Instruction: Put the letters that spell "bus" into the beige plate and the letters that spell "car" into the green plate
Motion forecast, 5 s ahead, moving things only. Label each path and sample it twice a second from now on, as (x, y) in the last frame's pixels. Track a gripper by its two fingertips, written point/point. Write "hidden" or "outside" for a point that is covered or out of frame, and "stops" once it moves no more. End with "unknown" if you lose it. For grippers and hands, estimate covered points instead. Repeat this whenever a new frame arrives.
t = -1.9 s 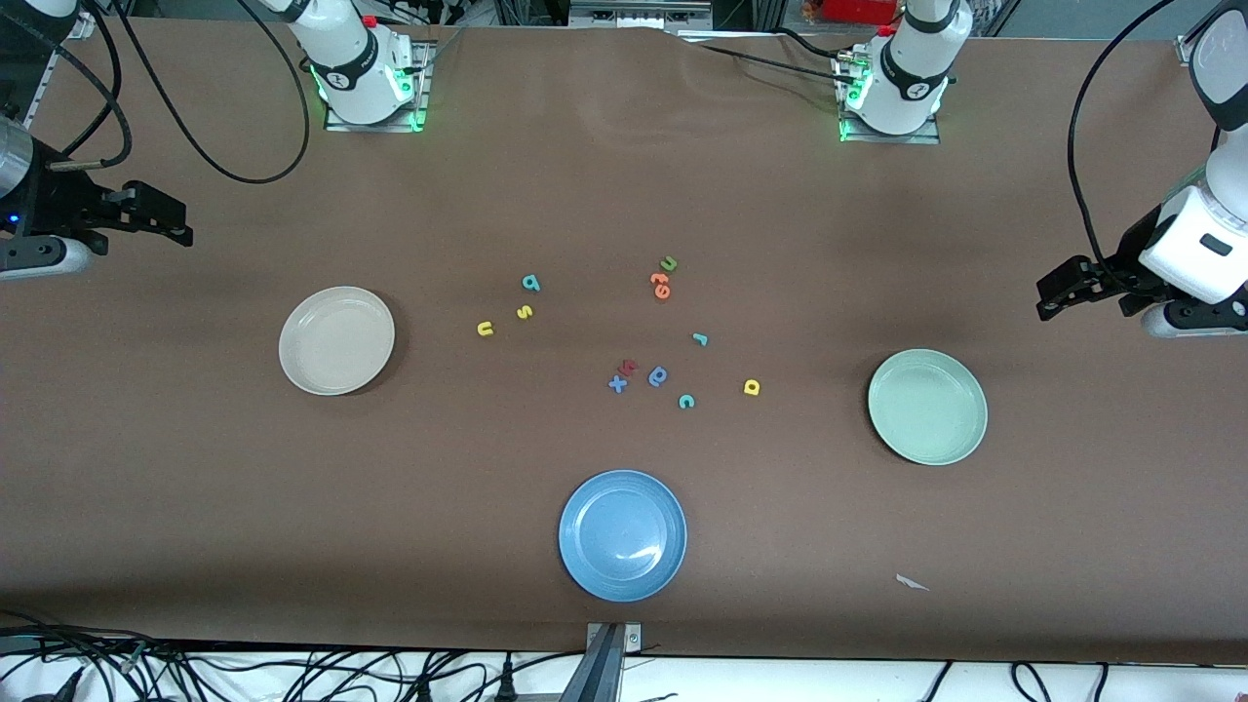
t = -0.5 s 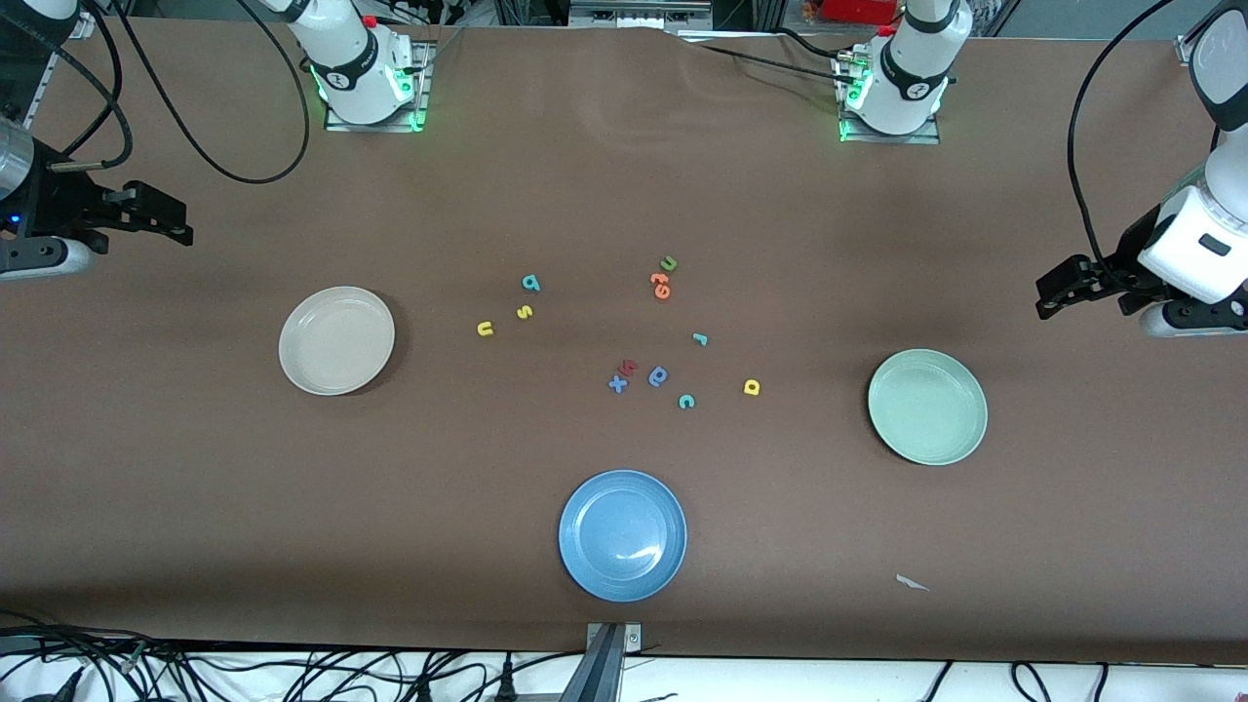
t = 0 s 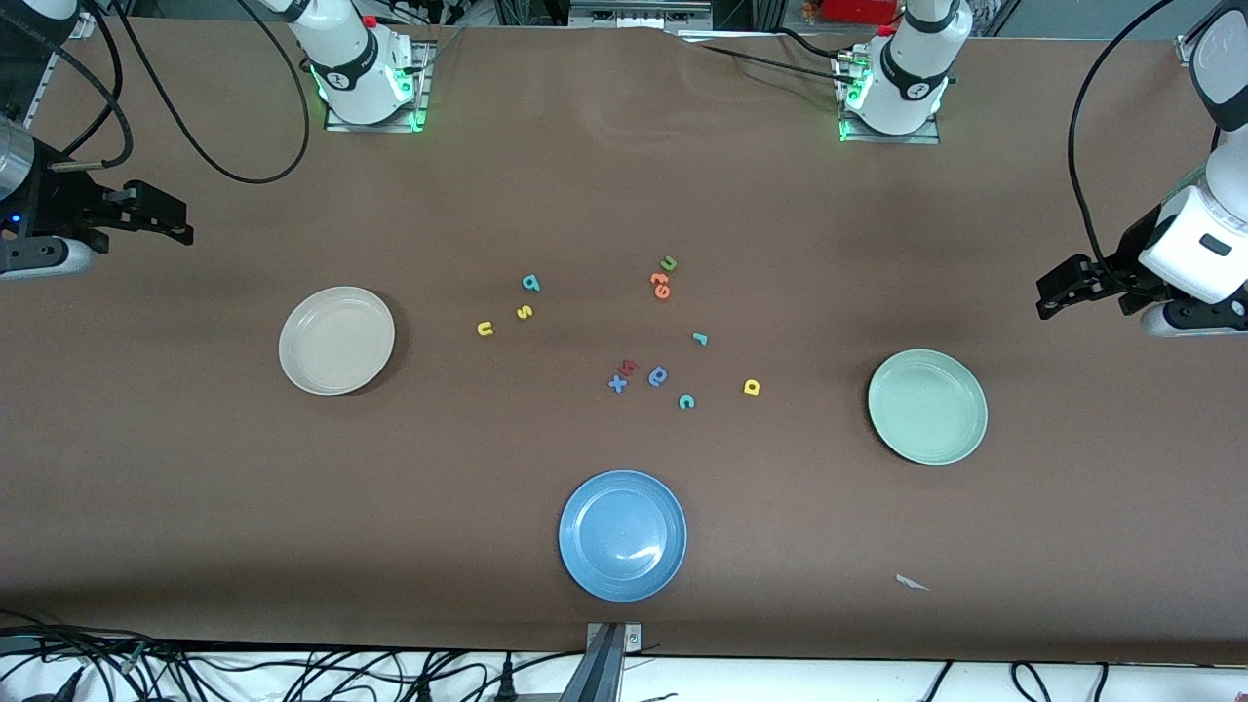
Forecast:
robot's left gripper: (1043, 310)/(1121, 304) (1043, 310)/(1122, 304) (1044, 310)/(1123, 304) (1045, 310)/(1123, 304) (1045, 310)/(1124, 304) (1046, 310)/(1124, 304) (1046, 310)/(1124, 304) (1049, 310)/(1127, 304) (1025, 335)/(1093, 323) (838, 395)/(894, 389) (750, 392)/(802, 391)
robot's right gripper: (111, 245)/(188, 238) (110, 245)/(187, 238) (106, 245)/(183, 238) (106, 245)/(183, 238) (106, 245)/(183, 238) (106, 245)/(183, 238) (106, 245)/(183, 238) (106, 245)/(183, 238) (106, 245)/(183, 238) (106, 245)/(183, 239) (137, 265)/(211, 257)

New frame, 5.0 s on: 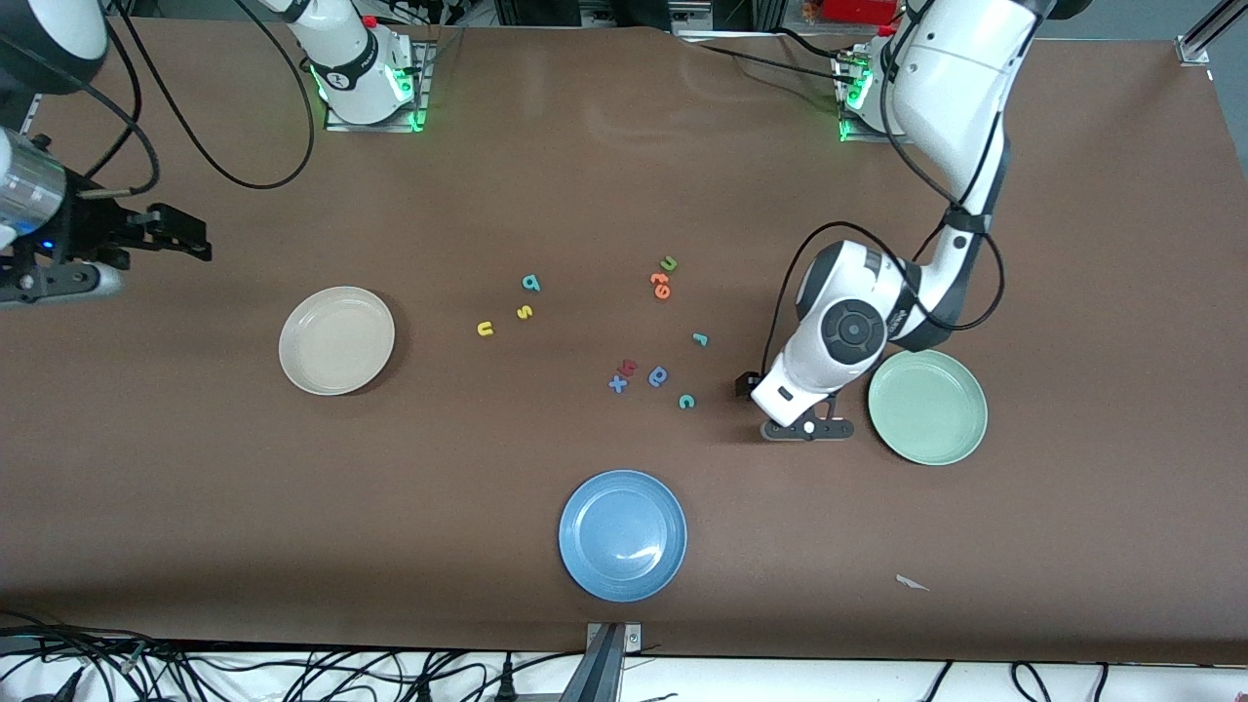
robot's left gripper: (753, 390)/(805, 390) (735, 395)/(780, 395) (744, 394)/(773, 394) (739, 390)/(765, 390) (740, 388)/(757, 388) (742, 387)/(757, 387) (827, 389)/(842, 392) (909, 394)/(924, 401) (856, 397)/(902, 406) (741, 386)/(790, 375) (704, 360)/(745, 335)
robot's right gripper: (132, 263)/(207, 255) (238, 321)/(308, 311) (354, 373)/(416, 366) (432, 365)/(486, 358) (432, 357)/(485, 348) (447, 353)/(496, 343) (455, 339)/(502, 330) (463, 335)/(509, 325) (466, 336)/(505, 326) (474, 335)/(500, 328) (477, 333)/(491, 329)

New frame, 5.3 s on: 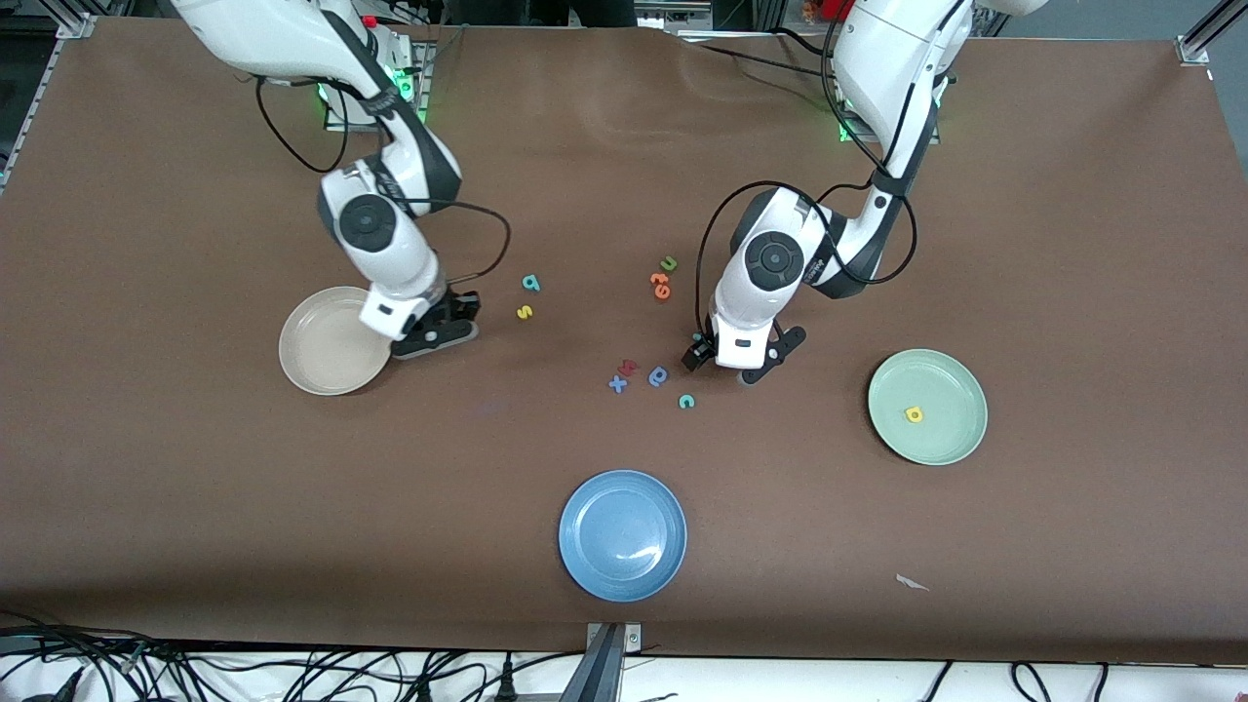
teal letter r: (700, 337) hidden hidden hidden hidden hidden hidden hidden hidden hidden (950, 406)
robot's left gripper: (697, 358)/(732, 327) (691, 352)/(718, 321) (692, 348)/(712, 323) (693, 344)/(706, 325) (695, 338)/(701, 329) (700, 336)/(703, 332) (757, 362)/(761, 359) (865, 384)/(871, 384) (950, 390)/(967, 395) (828, 399)/(877, 391) (718, 400)/(766, 383)
robot's right gripper: (448, 335)/(462, 331) (342, 343)/(357, 337) (324, 343)/(365, 327) (382, 328)/(433, 314) (454, 315)/(503, 305) (494, 310)/(542, 301) (493, 314)/(540, 304) (495, 316)/(537, 306) (500, 317)/(534, 309) stops

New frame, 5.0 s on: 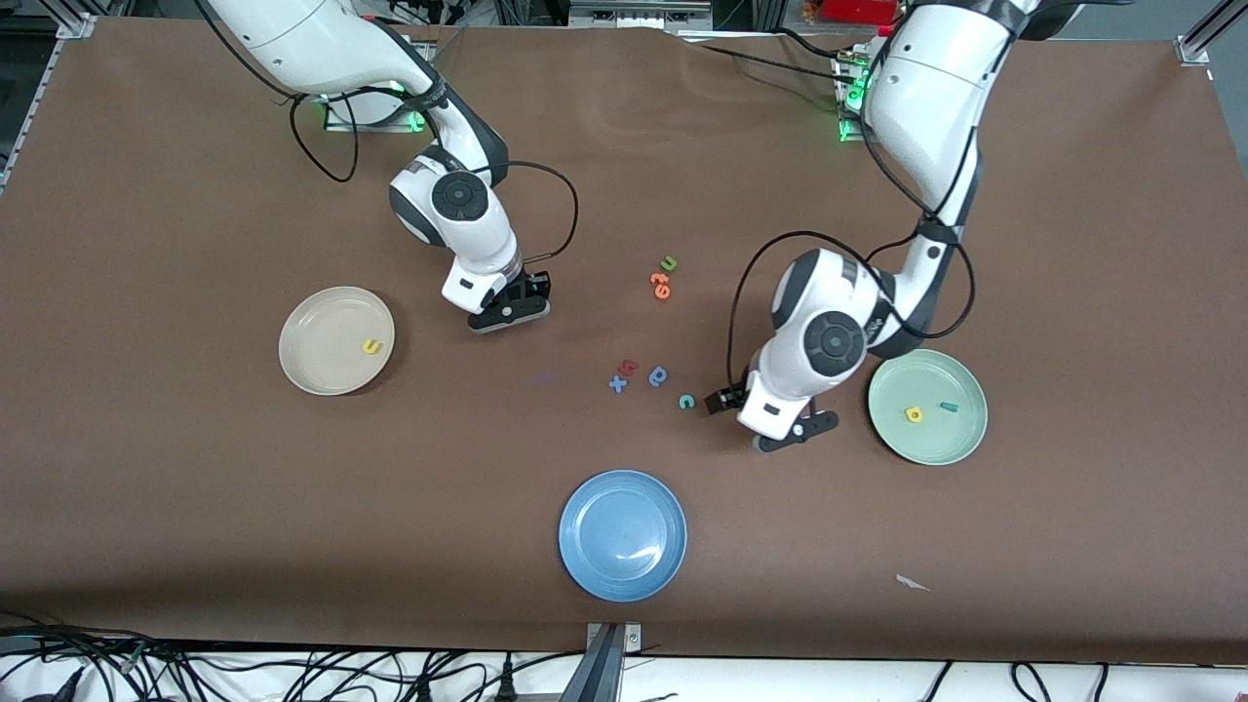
teal letter c: (686, 402) hidden hidden hidden hidden hidden hidden hidden hidden (959, 437) (959, 437)
robot's left gripper: (722, 401)/(769, 383) (685, 403)/(734, 392) (676, 395)/(718, 388) (687, 396)/(709, 392) (691, 396)/(706, 393) (763, 403)/(778, 401) (901, 409)/(918, 412) (935, 398)/(968, 409) (966, 409)/(1030, 420) (1017, 409)/(1088, 416) (1096, 357)/(1188, 365)
robot's right gripper: (507, 319)/(534, 312) (515, 319)/(529, 316) (466, 336)/(481, 332) (358, 355)/(376, 348) (345, 351)/(377, 338) (413, 332)/(458, 320) (484, 312)/(530, 302) (503, 297)/(547, 287) (504, 287)/(547, 277) (509, 286)/(548, 276) (515, 286)/(543, 279)

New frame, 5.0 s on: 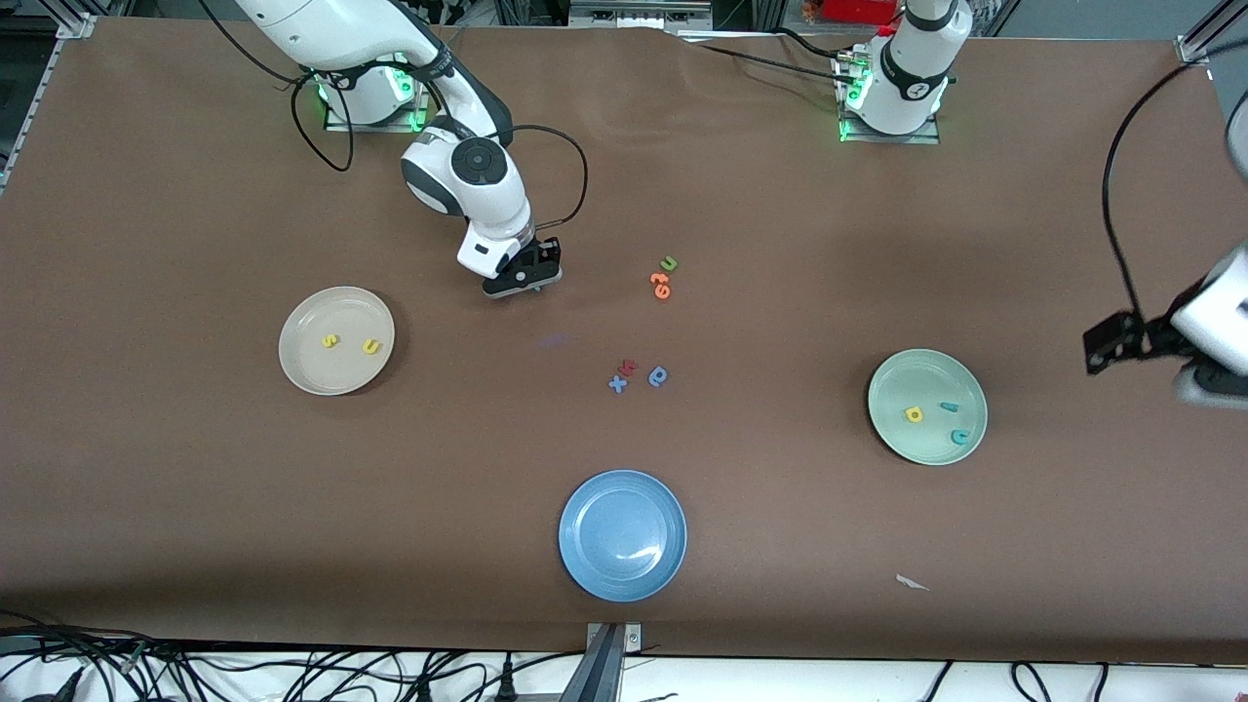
robot's left gripper: (1093, 364)/(1184, 372) (1077, 322)/(1165, 331) (1070, 314)/(1156, 324) stops
robot's right gripper: (515, 286)/(543, 278) (523, 286)/(537, 282) (471, 307)/(485, 302) (371, 325)/(386, 319) (347, 327)/(372, 315) (329, 330)/(382, 312) (272, 324)/(337, 310) (178, 279)/(250, 269) (144, 263)/(221, 251) (128, 263)/(205, 253) (127, 263)/(203, 254)

